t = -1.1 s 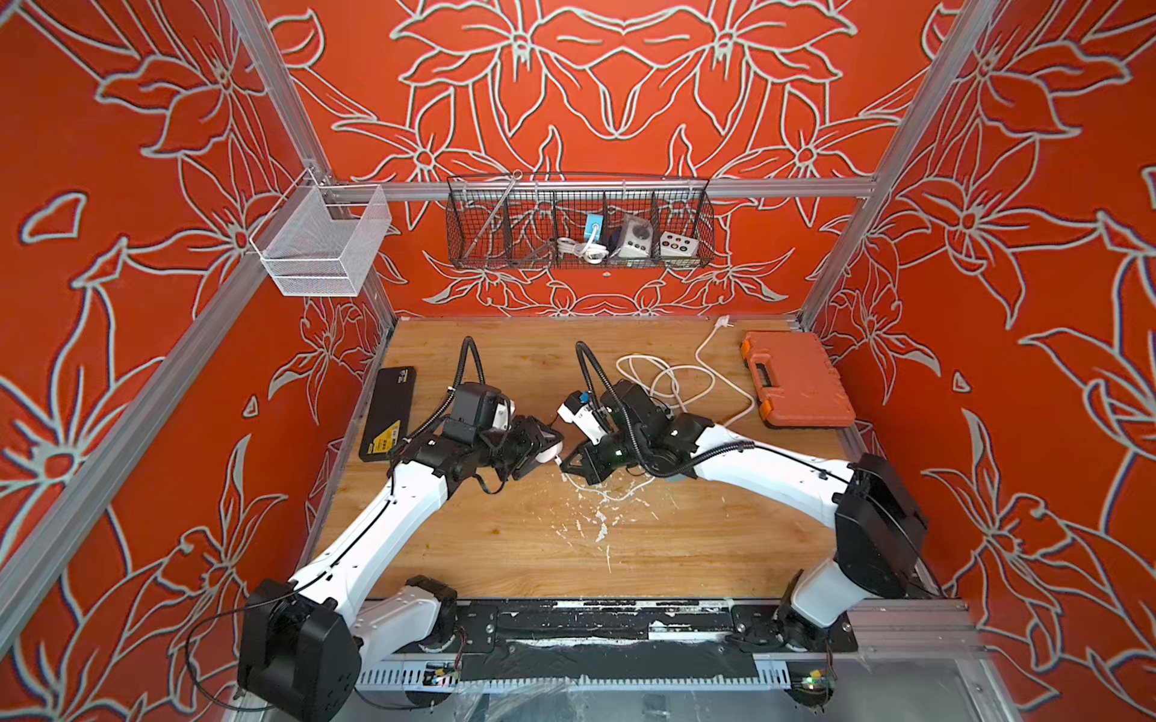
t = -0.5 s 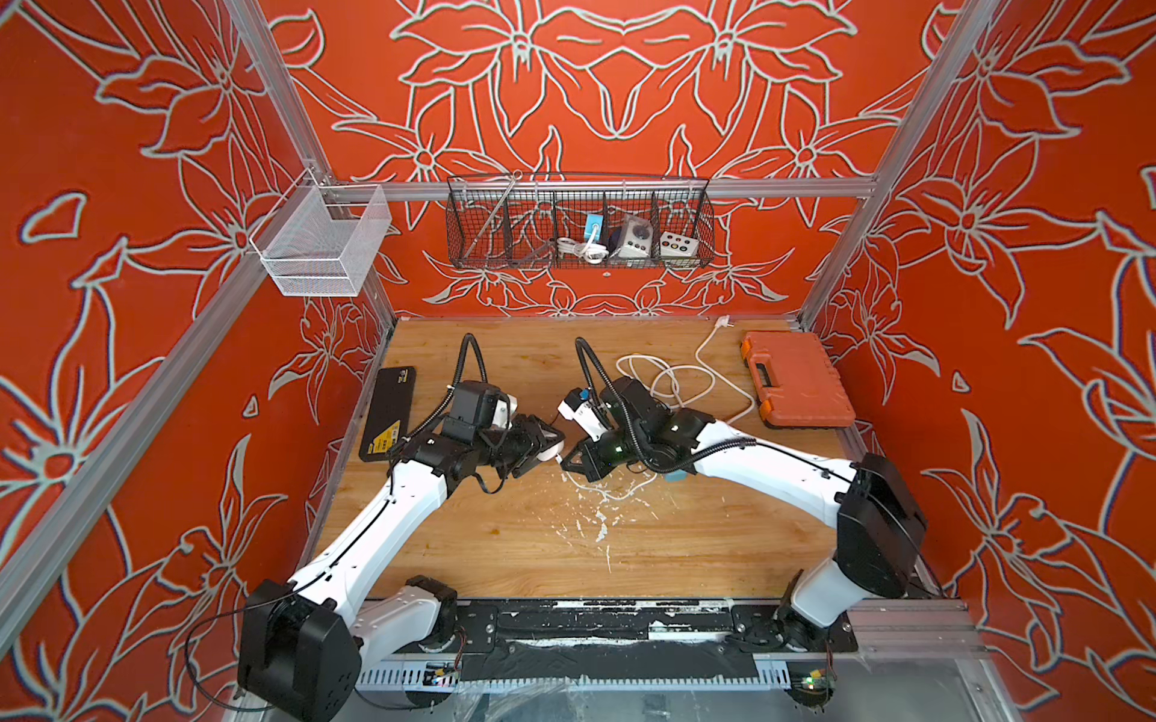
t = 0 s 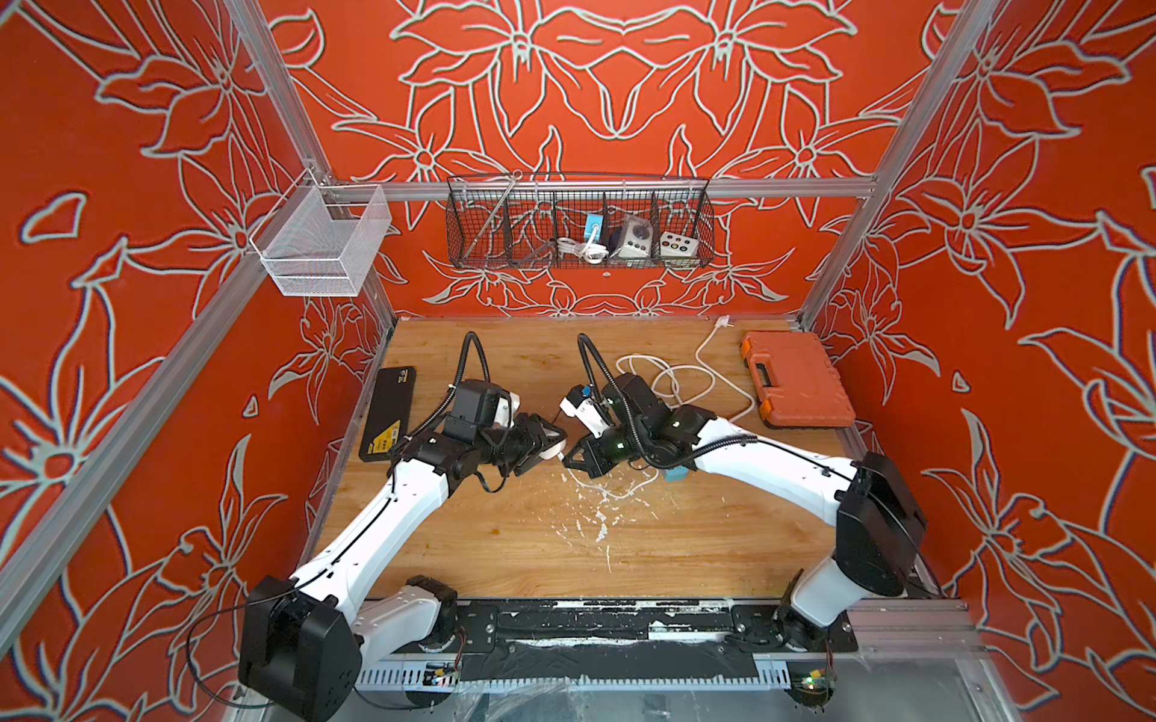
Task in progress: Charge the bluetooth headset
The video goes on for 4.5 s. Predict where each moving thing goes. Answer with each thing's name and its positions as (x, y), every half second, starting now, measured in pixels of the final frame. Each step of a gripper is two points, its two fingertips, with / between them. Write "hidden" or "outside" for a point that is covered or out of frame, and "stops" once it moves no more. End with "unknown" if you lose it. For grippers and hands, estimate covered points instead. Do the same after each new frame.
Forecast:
pink earbud case: (551, 446) (552, 448) (544, 458) (522, 478) stops
left gripper: (565, 435)/(547, 457) (566, 437)/(548, 458) (559, 448)/(539, 469) (536, 466)/(515, 487) (526, 451)/(510, 471) (516, 437)/(505, 454) (493, 429)/(492, 448) (472, 431)/(480, 453) (480, 430)/(487, 454) (486, 430)/(491, 455)
right gripper: (562, 460)/(565, 467) (565, 458)/(569, 466) (575, 460)/(580, 467) (603, 467)/(609, 475) (626, 455)/(632, 467) (649, 442)/(655, 459) (690, 429)/(696, 449) (732, 429)/(738, 448) stops

